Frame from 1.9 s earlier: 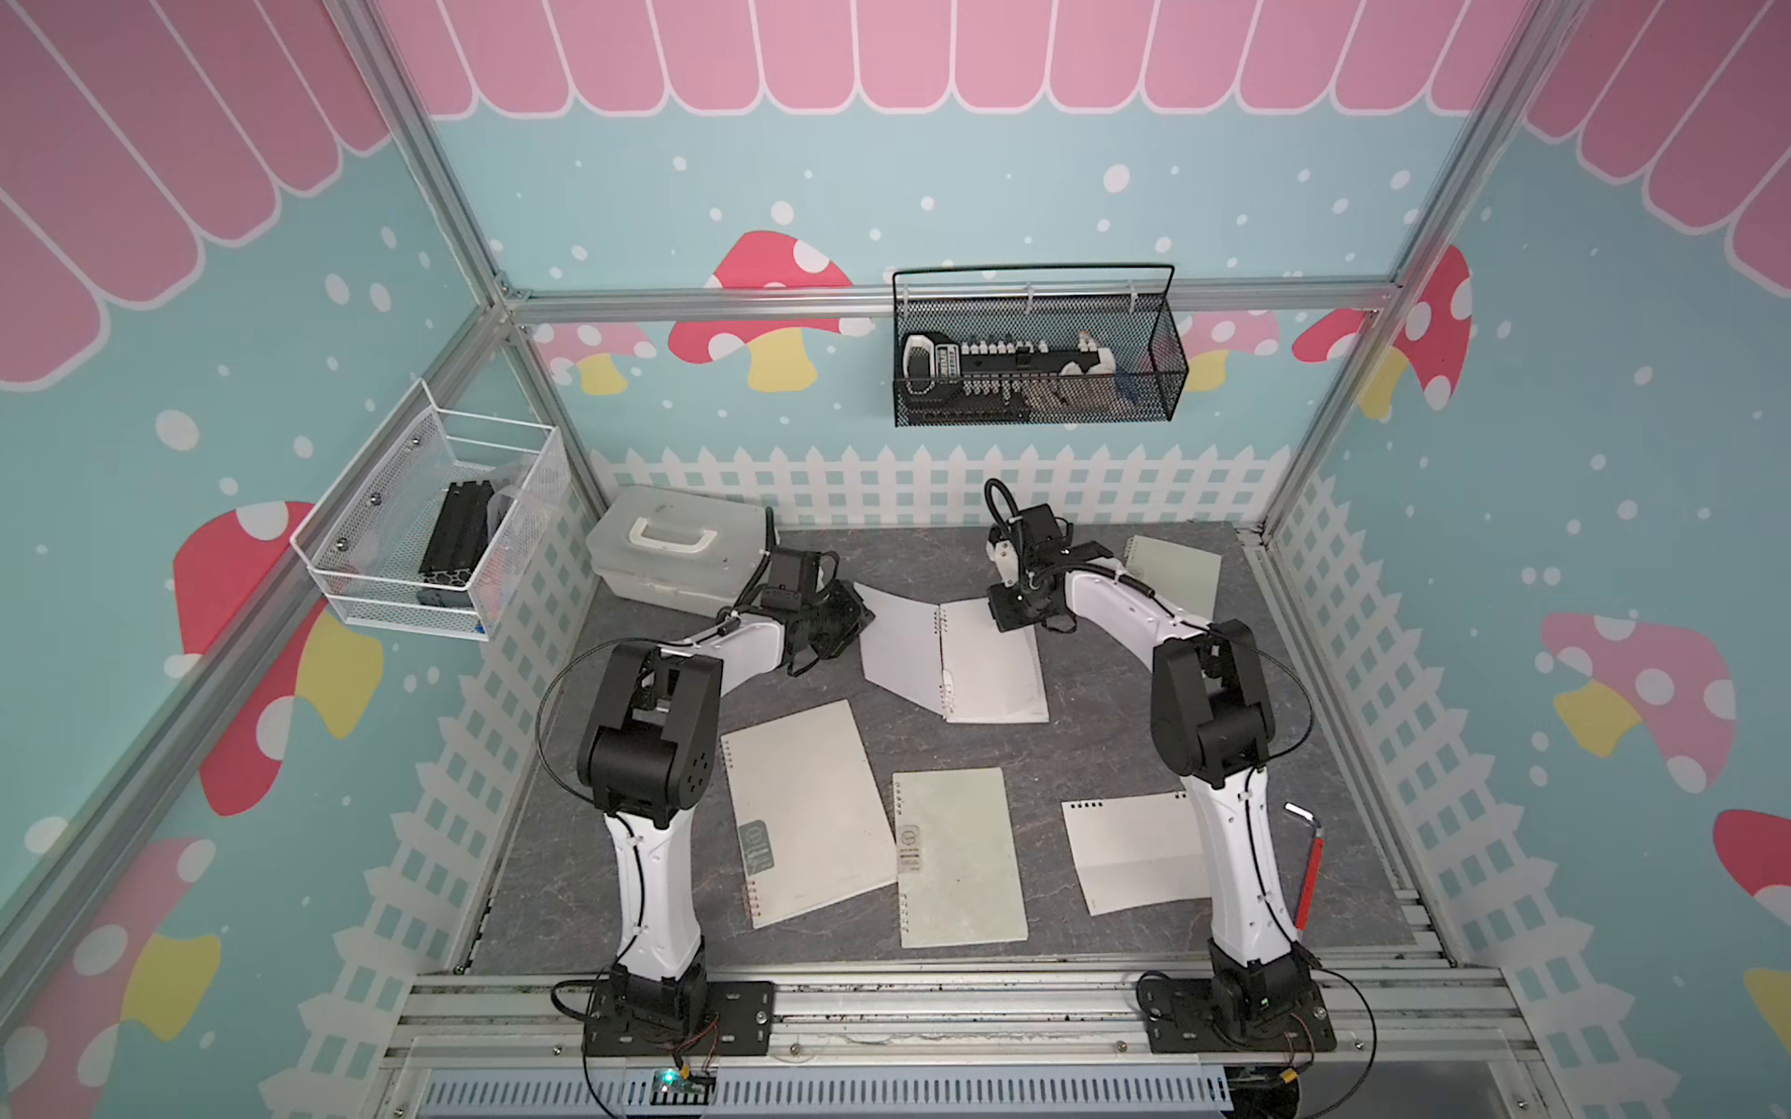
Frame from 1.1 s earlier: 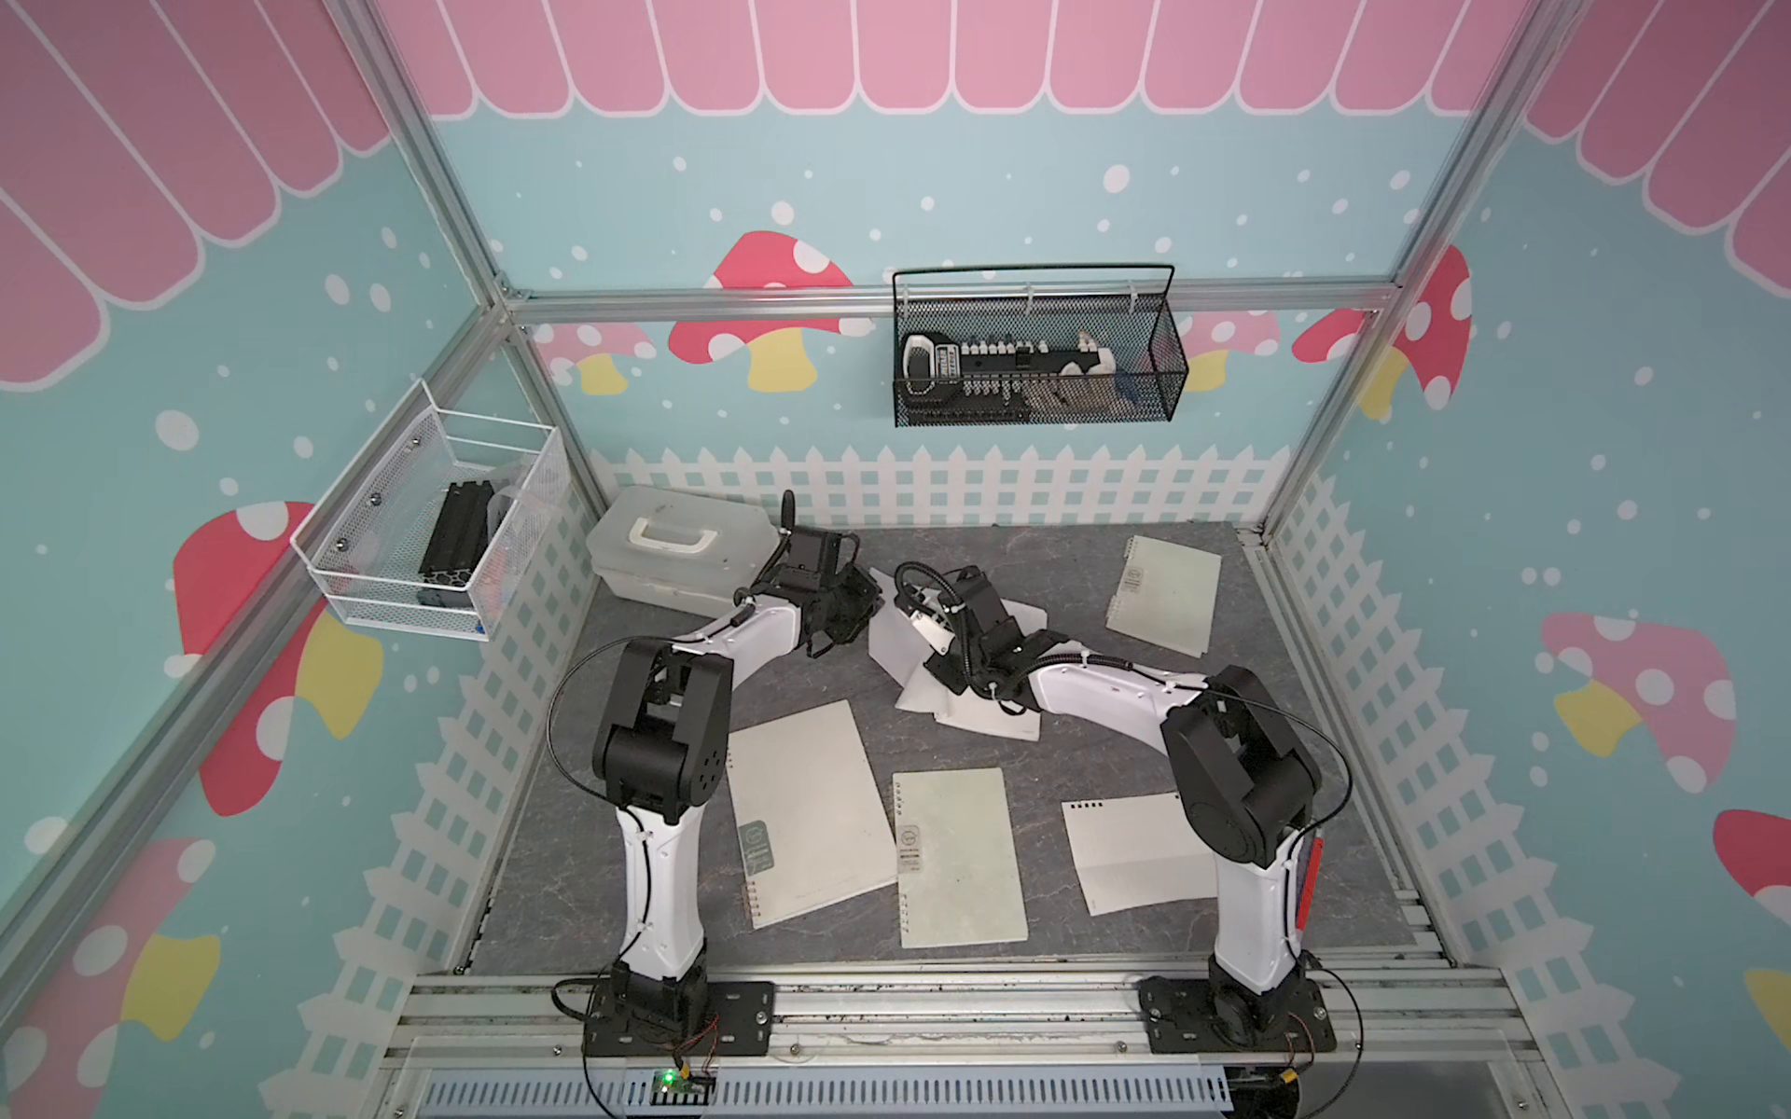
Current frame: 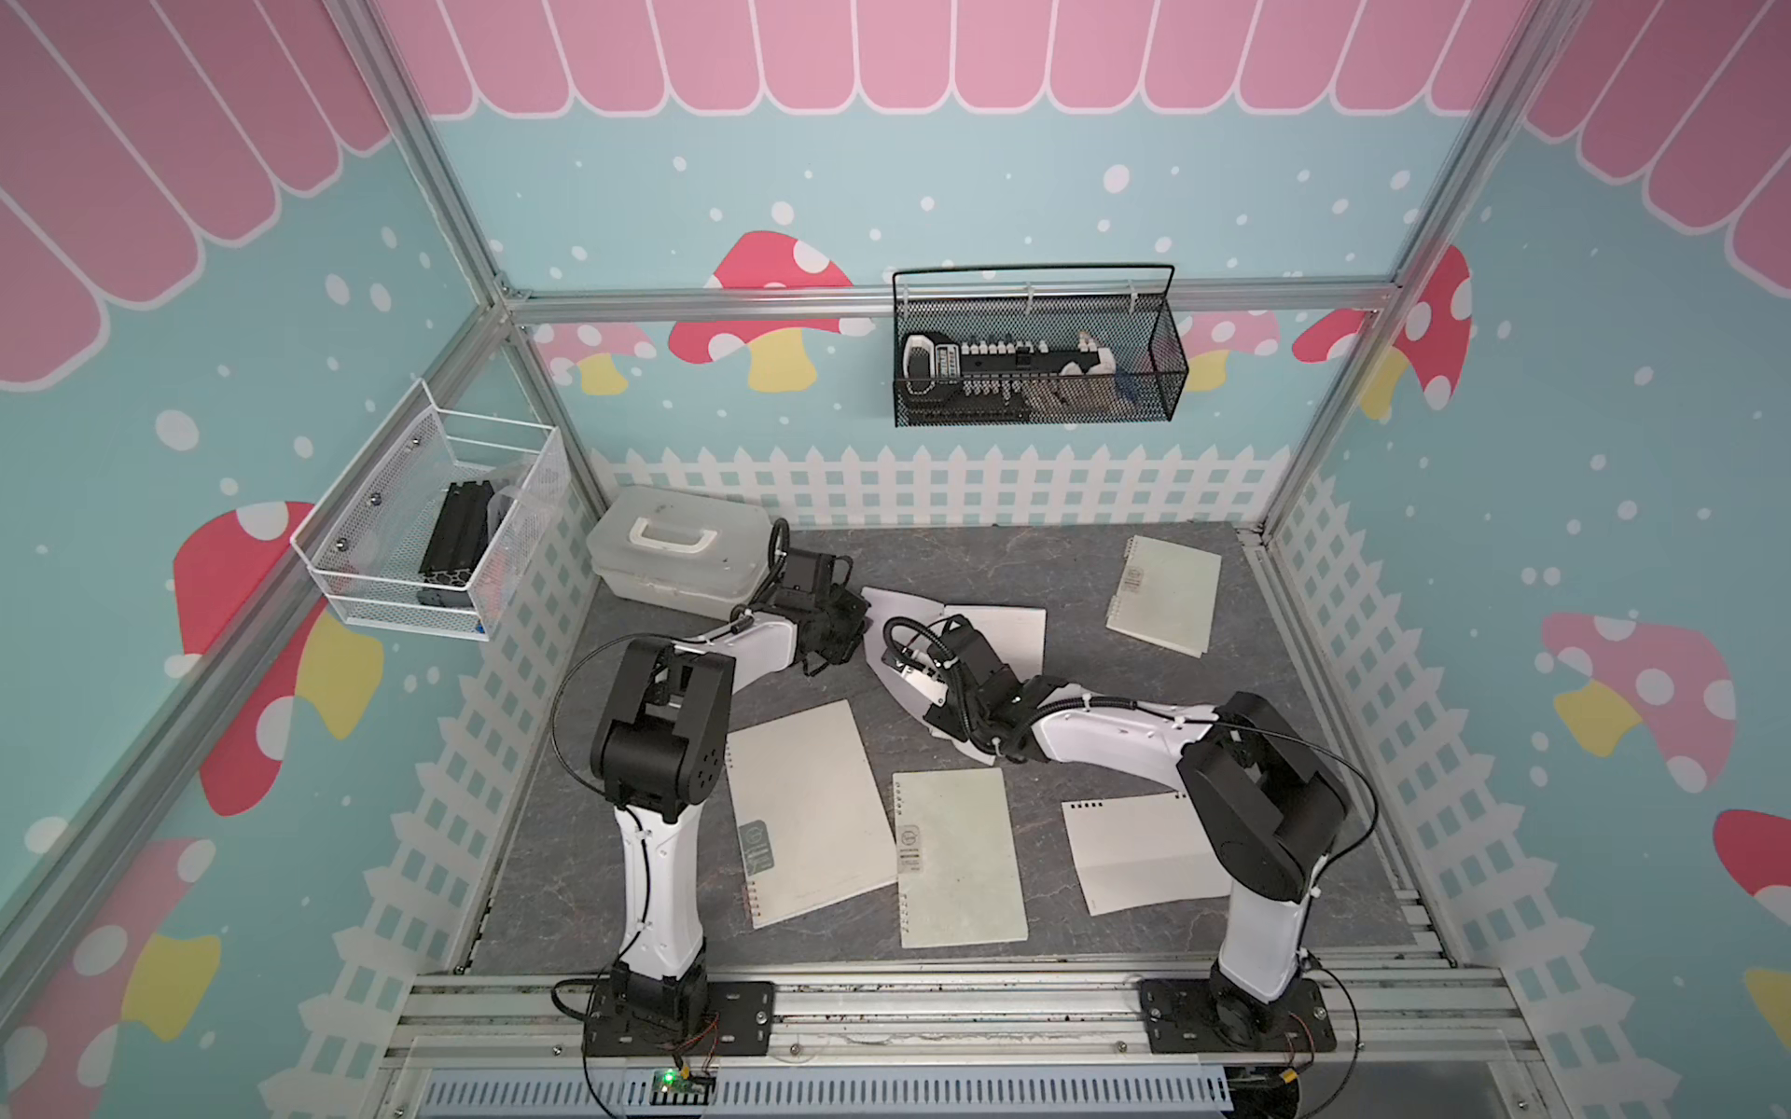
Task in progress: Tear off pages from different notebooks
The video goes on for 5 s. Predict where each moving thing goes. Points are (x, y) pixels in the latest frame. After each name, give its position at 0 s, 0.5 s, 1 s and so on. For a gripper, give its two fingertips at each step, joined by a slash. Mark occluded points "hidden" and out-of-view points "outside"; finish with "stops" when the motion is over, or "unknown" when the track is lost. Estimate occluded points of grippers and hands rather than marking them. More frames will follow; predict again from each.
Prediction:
small white spiral notebook: (957, 657) (957, 662) (954, 666) (951, 668) (950, 663) (949, 658) (955, 694) (962, 740) (970, 785) stops
off-white perforated sheet: (1153, 850) (1153, 850) (1153, 850) (1153, 850) (1153, 850) (1153, 850) (1155, 862) (1158, 876) (1161, 890) stops
white notebook page: (943, 680) (941, 689) (965, 683) (988, 675) (974, 678) (960, 682) (964, 707) (972, 738) (981, 769) (992, 774) (1005, 772)
robot's left gripper: (869, 621)/(869, 620) (868, 623)/(868, 622) (864, 630)/(864, 629) (862, 623)/(862, 622) (862, 623)/(863, 622) (856, 625)/(856, 624) (849, 623)/(849, 622) (851, 619)/(856, 610) (852, 704)/(885, 678) (871, 730)/(906, 708) (865, 751)/(903, 727)
robot's right gripper: (937, 686)/(938, 685) (939, 706)/(940, 704) (984, 654)/(989, 651) (979, 618)/(996, 615) (961, 649)/(962, 648) (919, 705)/(920, 703) (935, 749)/(935, 747) (947, 700)/(948, 698) (954, 694)/(955, 692) (971, 694)/(973, 693) (993, 695)/(994, 694)

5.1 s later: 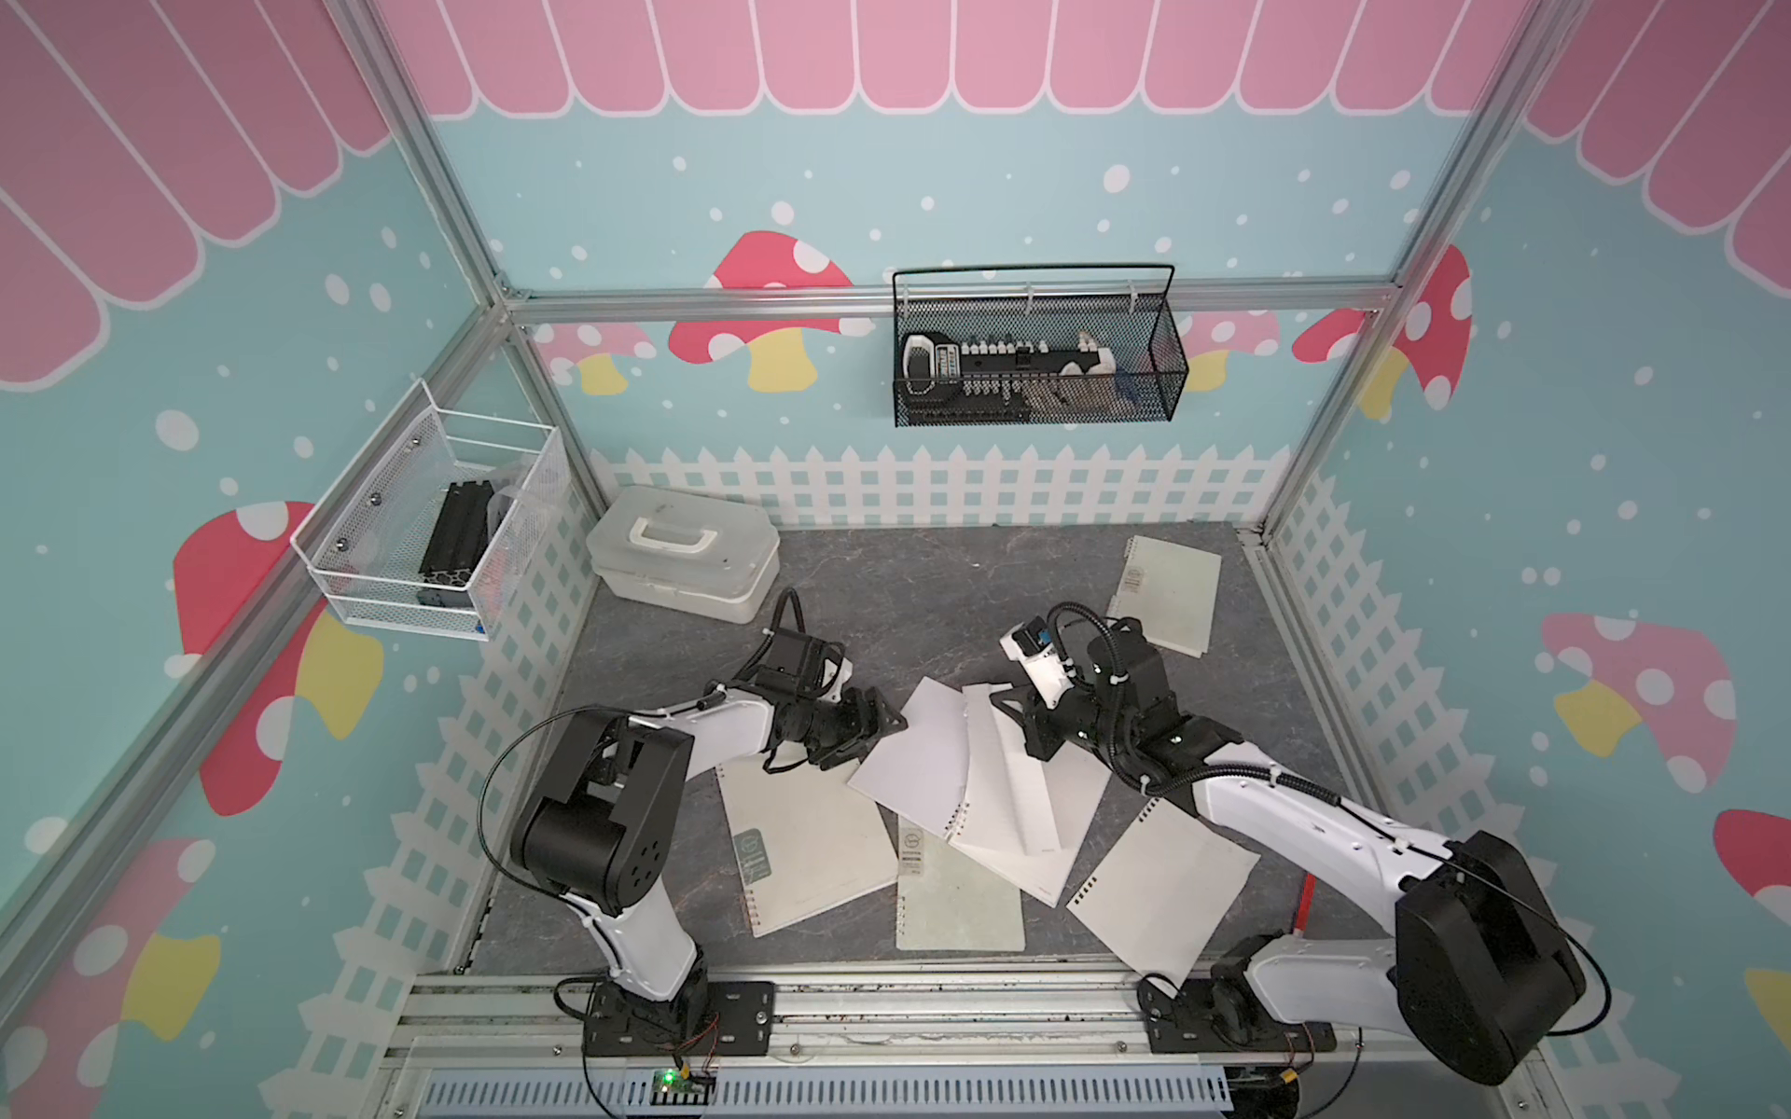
small white spiral notebook: (979, 786) (996, 789) (1012, 789) (1028, 779) (1027, 768) (1002, 735) (967, 702) (939, 682) (921, 660) (929, 649) (932, 649)
white notebook page: (1007, 772) (1019, 775) (1026, 775) (1029, 775) (1030, 772) (998, 756) (941, 760) (934, 792) (1044, 725) (1136, 772) (1136, 772)
robot's left gripper: (867, 750)/(905, 727) (894, 754)/(919, 739) (917, 746)/(938, 727) (960, 731)/(976, 710) (959, 714)/(960, 714) (930, 694)/(931, 693) (891, 684)/(892, 683) (867, 678)/(868, 677) (844, 638)/(845, 637) (852, 622)/(853, 621) (852, 625)/(853, 624)
robot's right gripper: (991, 698)/(993, 697) (991, 697)/(992, 696) (995, 695)/(997, 694) (998, 695)/(999, 694) (999, 693)/(1000, 692) (944, 686)/(945, 684) (904, 764)/(904, 762) (903, 800)/(903, 798) (1088, 660)/(1090, 660) (1179, 715)/(1220, 732) (1130, 757)/(1198, 788)

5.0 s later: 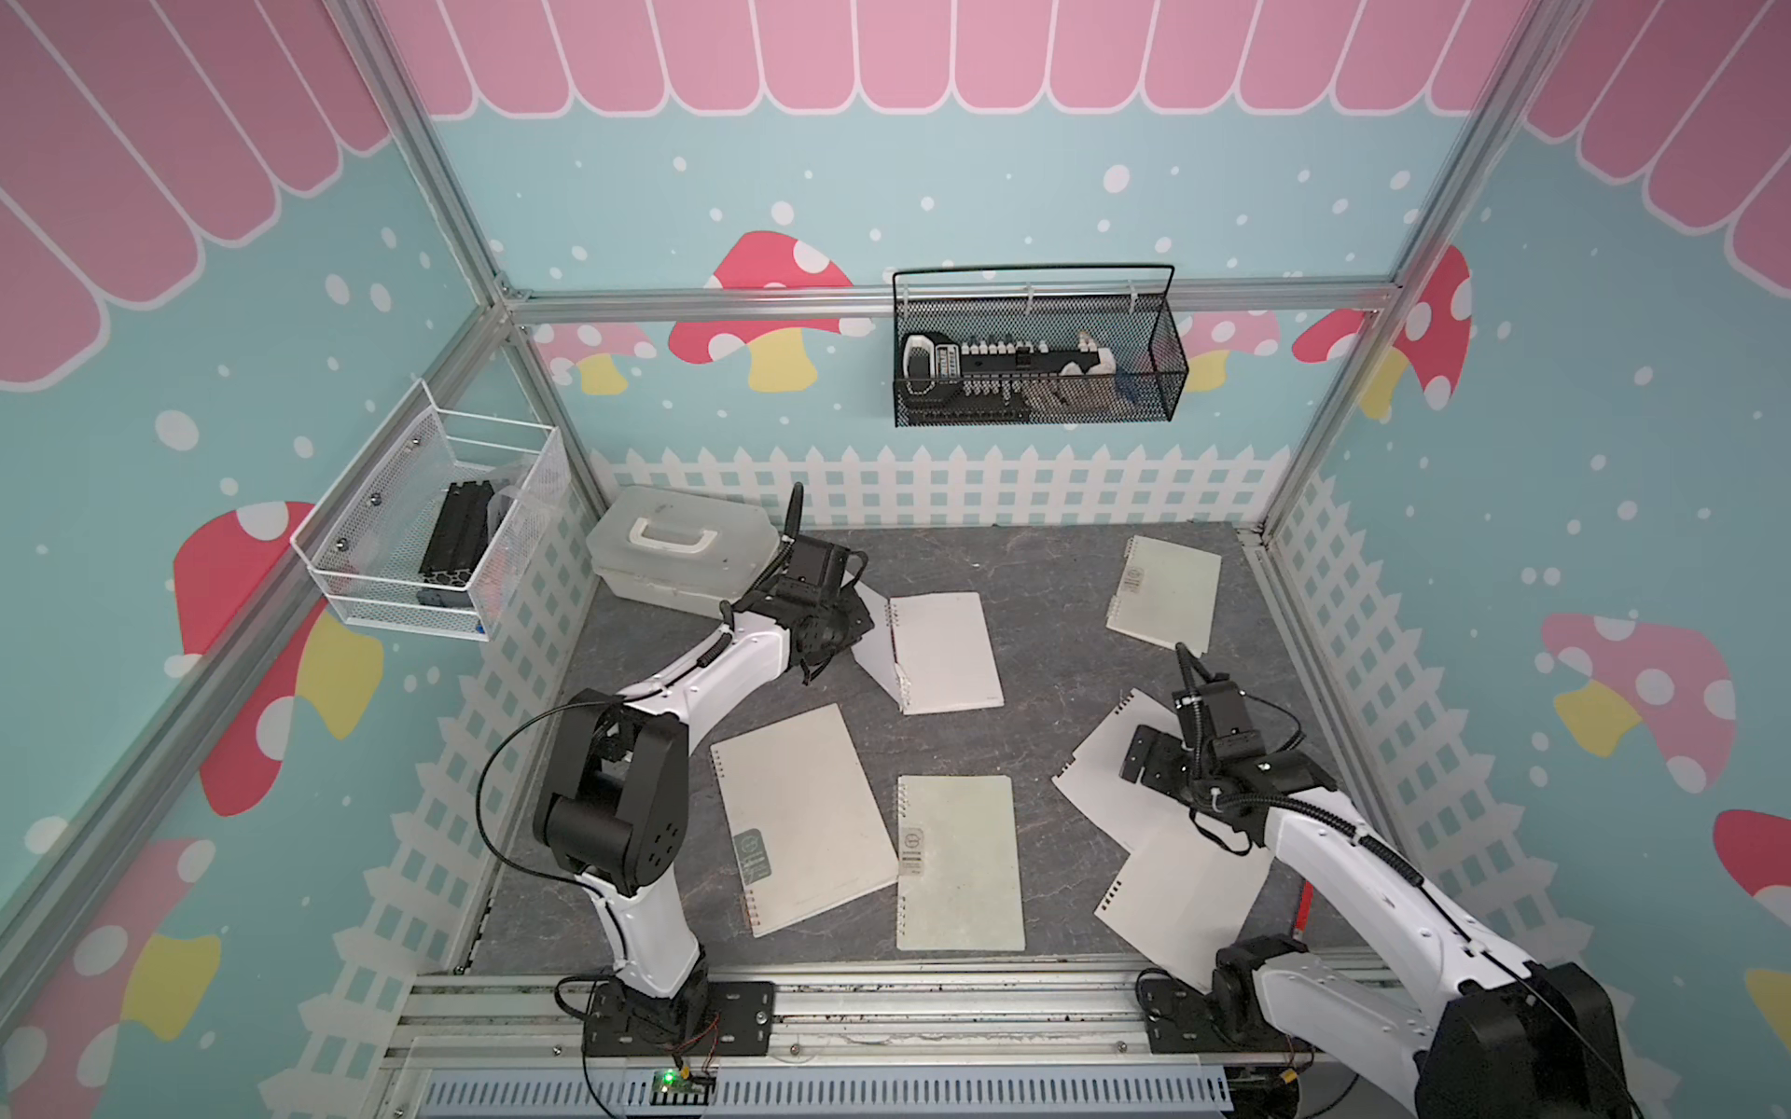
small white spiral notebook: (932, 649) (928, 649) (922, 649) (928, 647) (929, 646) (929, 625) (929, 601) stops
off-white perforated sheet: (1184, 892) (1154, 830) stops
white notebook page: (1136, 772) (1110, 730) (1100, 713) stops
robot's left gripper: (852, 625)/(853, 624) (850, 622)/(851, 622) (844, 625)/(845, 624) (889, 584)/(902, 579) (919, 641)/(952, 633) (725, 721)/(784, 681) (713, 748)/(770, 703) (827, 775)/(890, 749) (865, 867)/(933, 847) (867, 836)/(926, 803) (829, 883)/(900, 863)
robot's right gripper: (1130, 756)/(1198, 788) (1092, 763)/(1152, 798) (1095, 749)/(1144, 775) (1075, 715)/(1122, 732) (1030, 702)/(1078, 710) (926, 700)/(979, 681) (885, 645)/(928, 628) (938, 689)/(991, 672) (1007, 782)/(1062, 770) (988, 818)/(1032, 806) (988, 823)/(1039, 810)

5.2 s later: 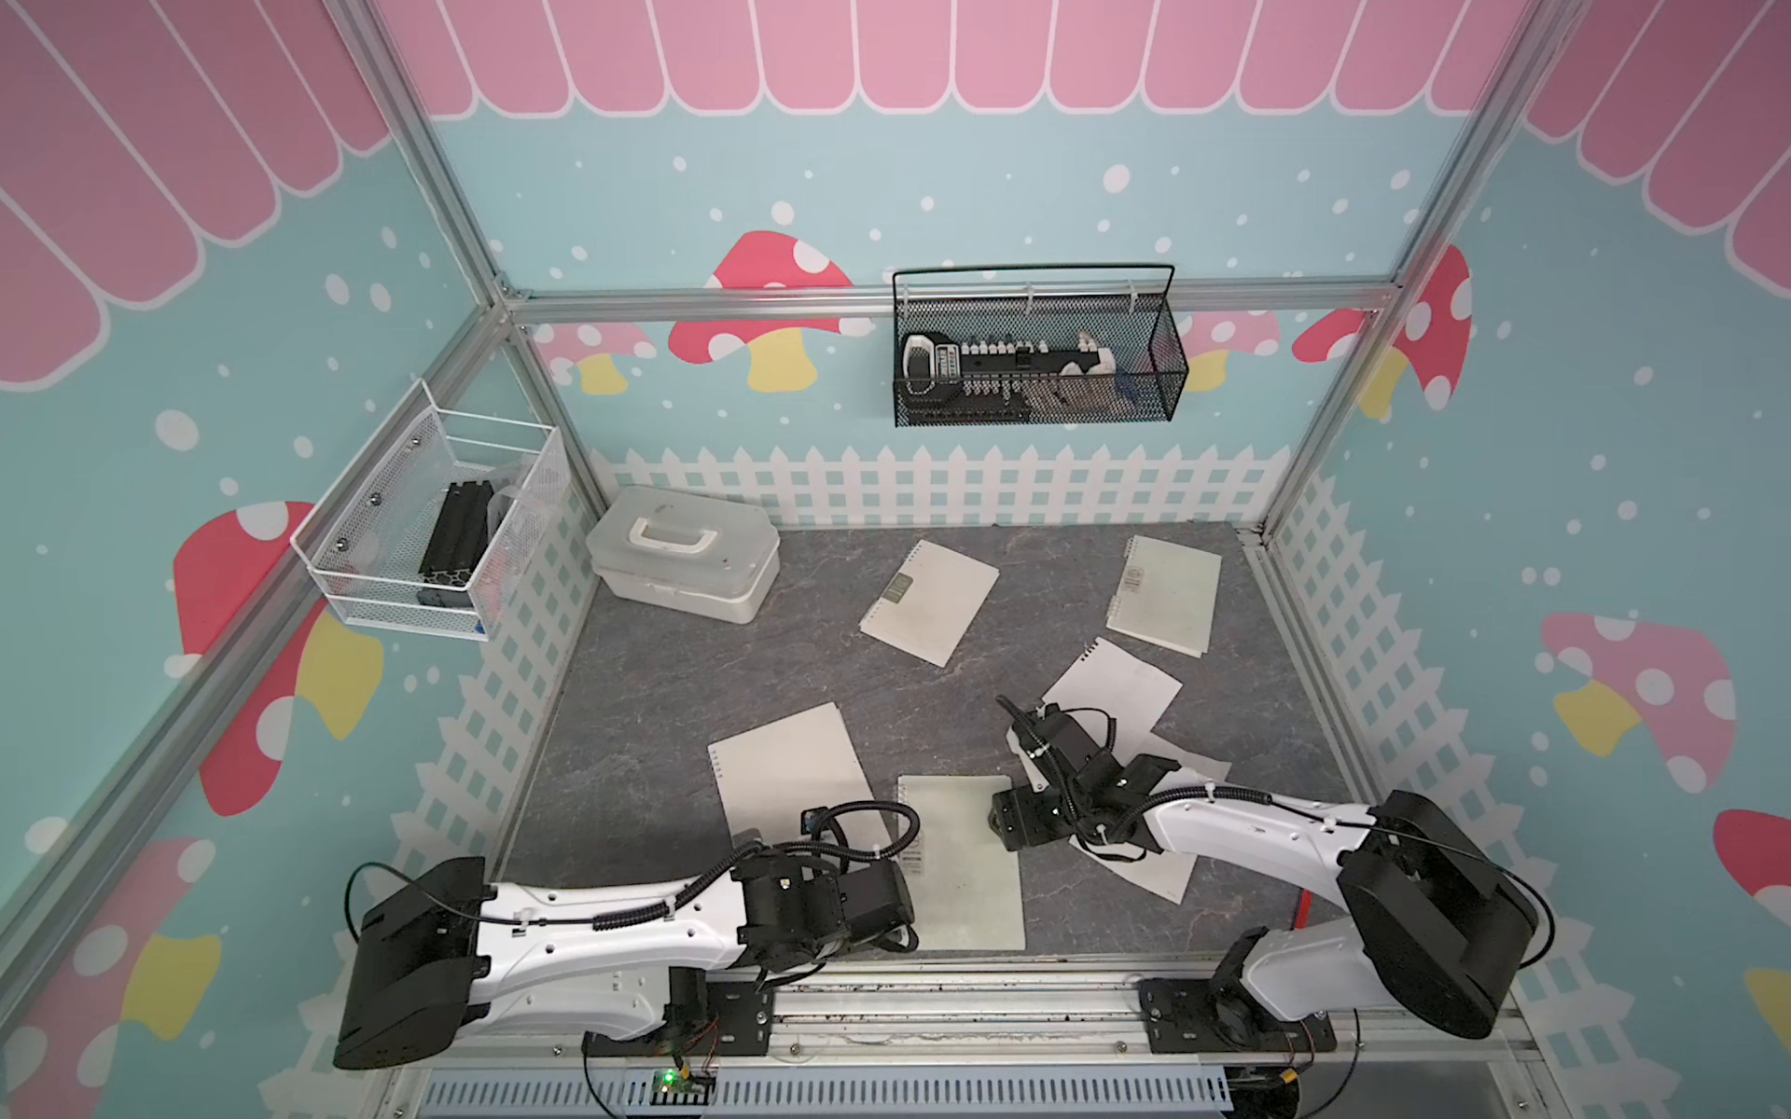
pale green spiral notebook: (957, 862) (957, 862) (957, 862) (946, 862) (932, 808) (921, 794) stops
large off-white spiral notebook: (803, 817) (795, 783) (758, 730) stops
robot's left gripper: (810, 925)/(886, 909) (784, 889)/(852, 862) (791, 844)/(857, 817) (883, 810)/(935, 784) (891, 758)/(939, 731) (887, 744)/(931, 715) (884, 755)/(927, 720) (831, 753)/(874, 712) (838, 715)/(877, 677) (847, 717)/(874, 685) (870, 713)/(884, 693)
robot's right gripper: (991, 822)/(1044, 809) (997, 815)/(1051, 801) (976, 830)/(1009, 823) (978, 826)/(997, 822) (966, 781)/(984, 779) (945, 771)/(965, 771) (918, 753)/(937, 756) (907, 733)/(926, 736) (889, 724)/(910, 725) (915, 757)/(942, 758) (918, 758)/(944, 760)

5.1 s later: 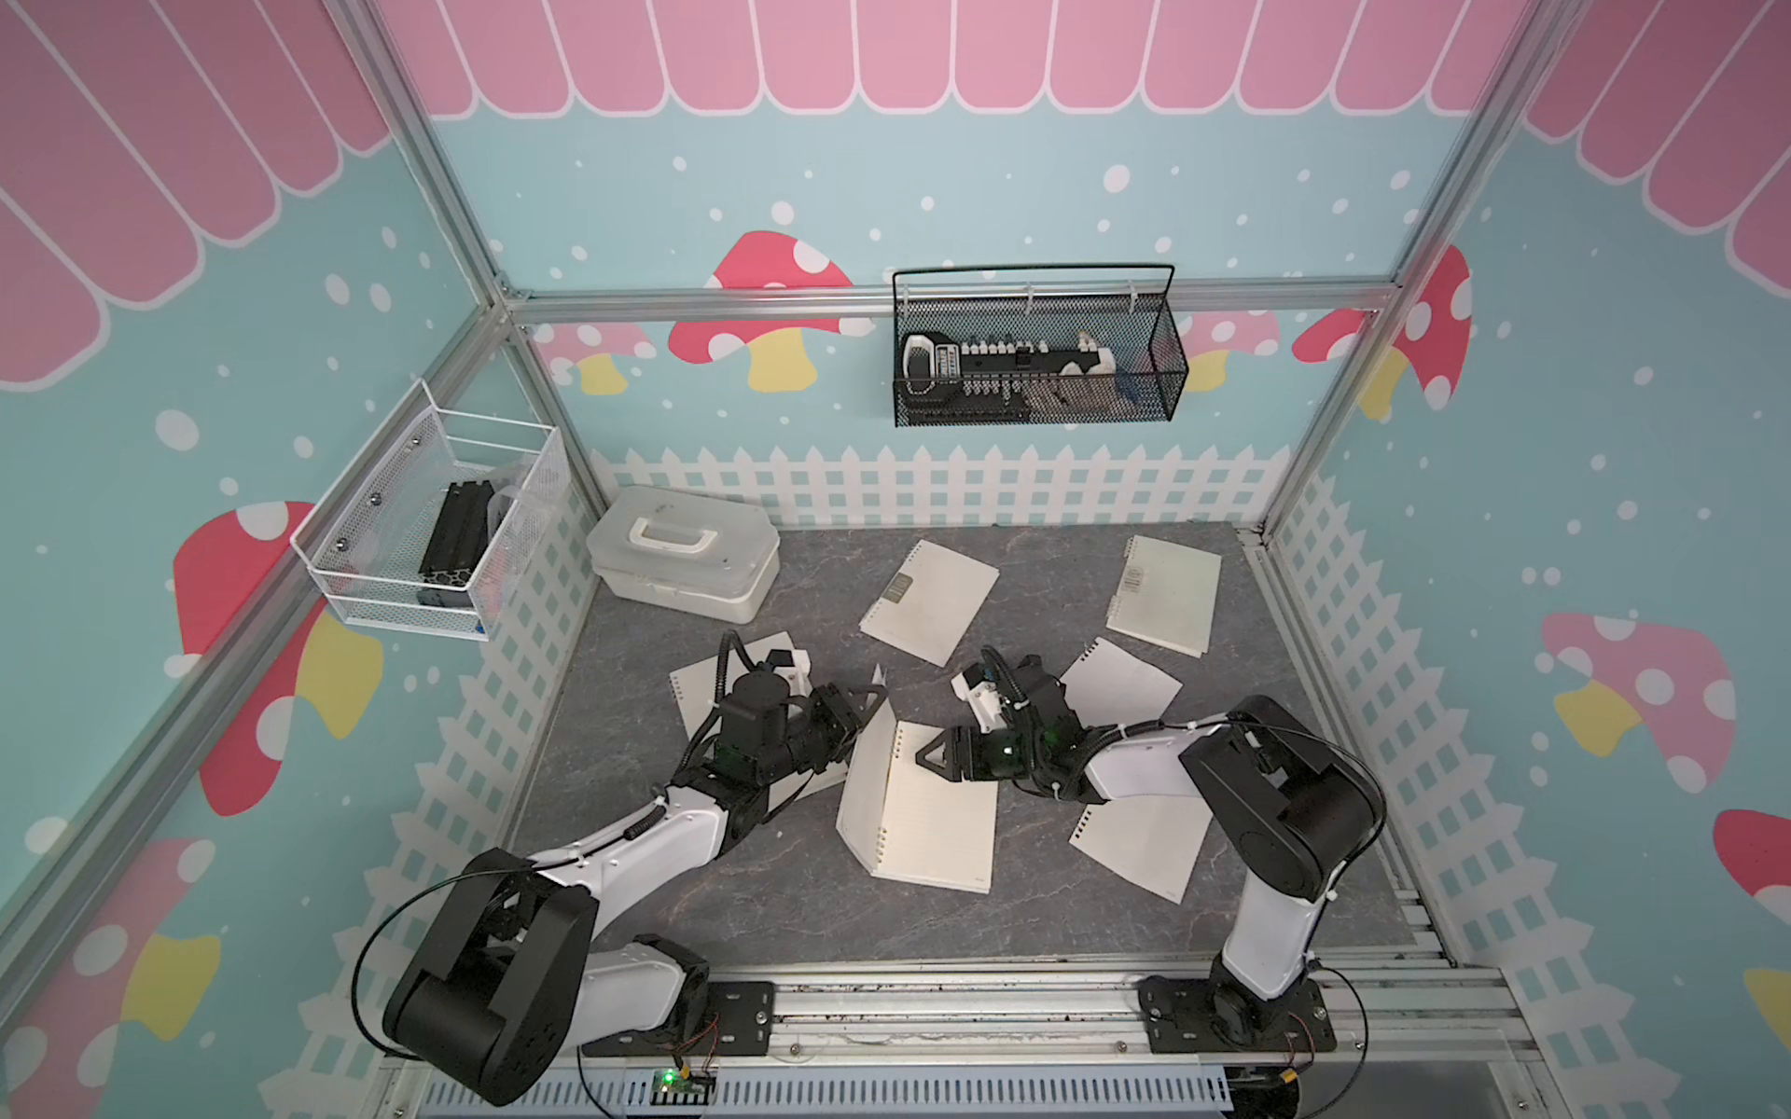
pale green spiral notebook: (918, 792) (925, 792) (925, 789) (922, 794) (926, 803) (928, 803) (929, 800) (930, 788) (914, 770) (898, 759) (900, 755)
cream notebook page: (937, 806) (937, 806) (936, 800) (939, 804) (944, 813) (946, 815) (953, 814) (942, 812) (904, 857) (980, 843) (1095, 760)
robot's left gripper: (872, 713)/(886, 693) (879, 704)/(887, 689) (883, 689)/(883, 688) (854, 700)/(854, 700) (859, 705)/(860, 704) (865, 706)/(870, 702) (864, 715)/(874, 708) (857, 711)/(858, 710) (813, 709)/(814, 708) (799, 707)/(800, 706) (810, 679)/(813, 676)
robot's right gripper: (917, 758)/(943, 760) (913, 757)/(938, 759) (913, 758)/(937, 760) (920, 717)/(945, 720) (922, 718)/(949, 728) (944, 741)/(964, 747) (957, 761)/(958, 761) (891, 785)/(893, 783) (870, 893)/(871, 891) (968, 765)/(969, 764) (1147, 731)/(1151, 732)

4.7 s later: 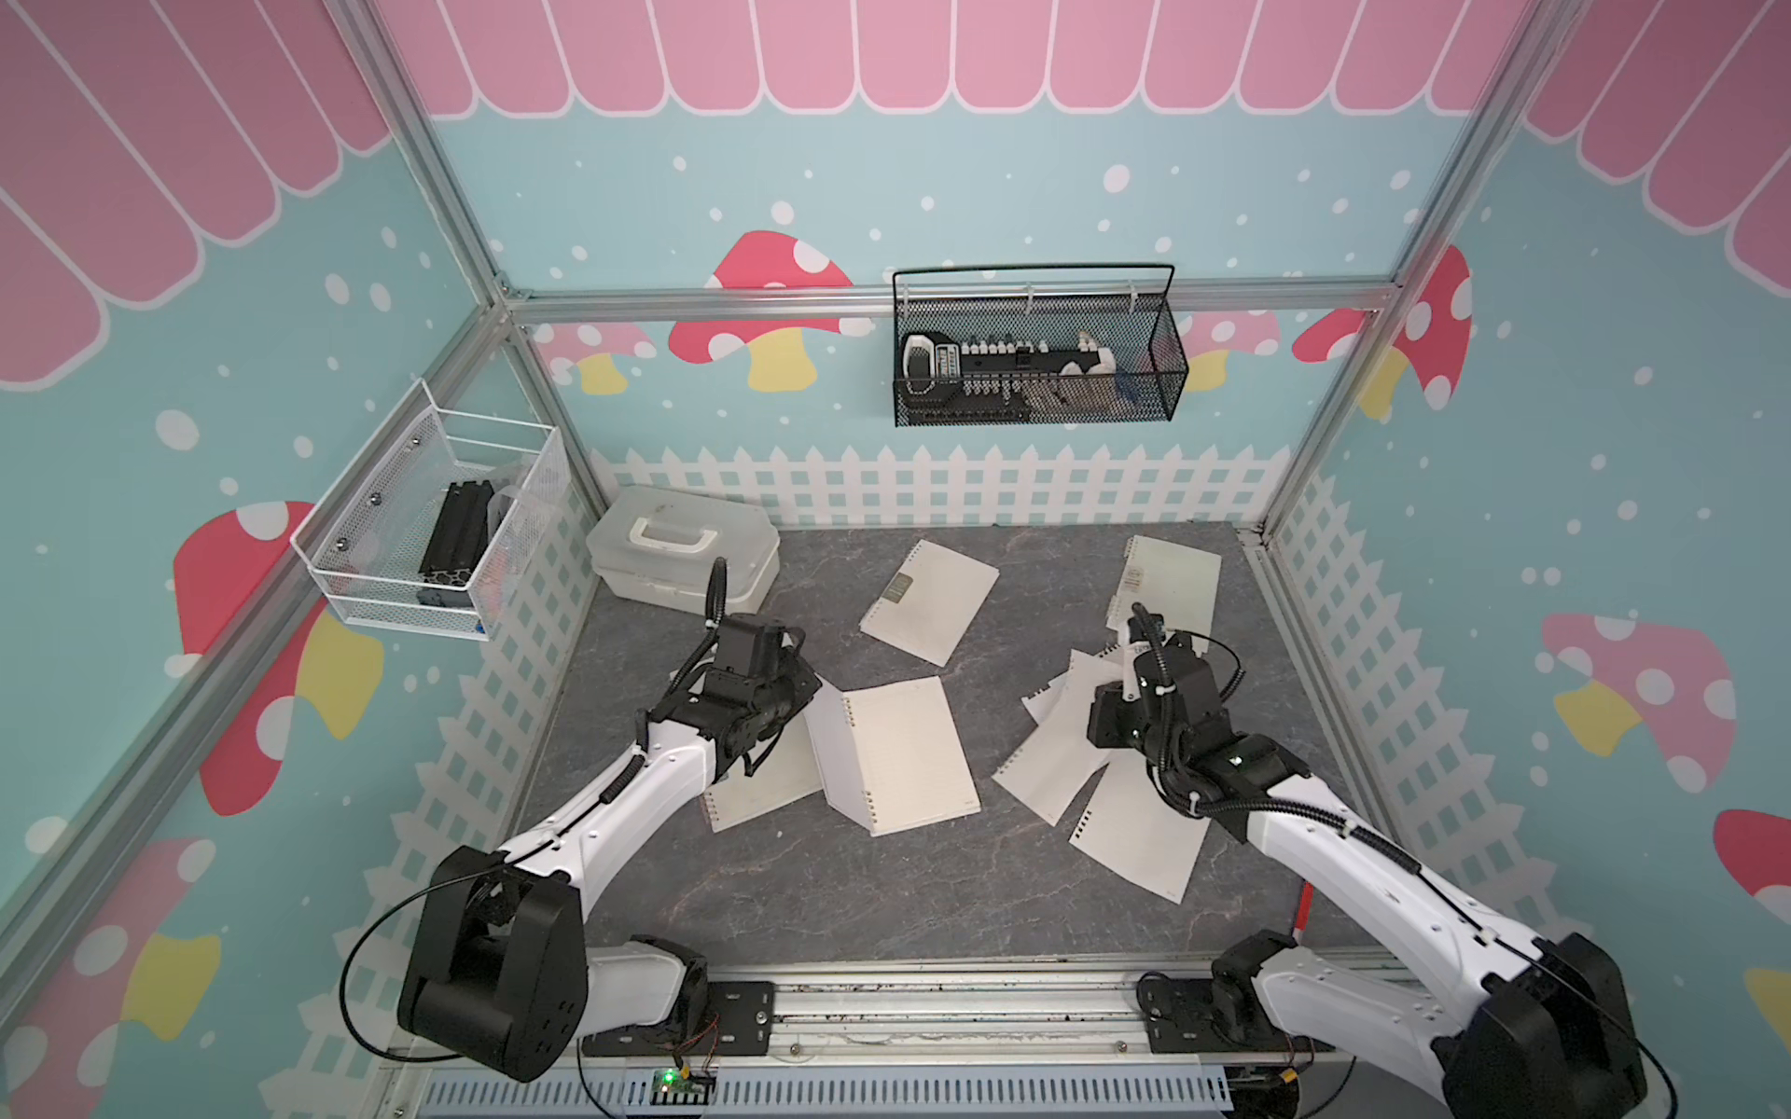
pale green spiral notebook: (893, 755) (907, 755) (907, 755) (907, 755) (913, 751) (943, 738) (962, 735) (970, 731) stops
large off-white spiral notebook: (758, 730) (758, 730) (758, 730) (758, 730) (758, 730) (758, 730) (767, 732) (801, 740) (815, 750) (820, 755) (804, 755)
cream notebook page: (1063, 736) (1122, 781) stops
robot's left gripper: (804, 680)/(804, 679) (844, 670)/(861, 659) (853, 687)/(902, 661) (649, 776)/(692, 715) (665, 770)/(705, 712) (671, 767)/(713, 712) (682, 751)/(721, 702) (734, 738)/(774, 699) (755, 771)/(799, 728) (714, 767)/(755, 714) (713, 731)/(746, 679)
robot's right gripper: (1096, 692)/(1098, 692) (1151, 743)/(1193, 755) (1152, 719)/(1225, 739) (908, 746)/(958, 719) (869, 789)/(920, 743) (915, 776)/(971, 743) (791, 754)/(836, 732) (827, 776)/(862, 761) (838, 769)/(872, 752) (784, 764)/(815, 744) (724, 797)/(746, 770)

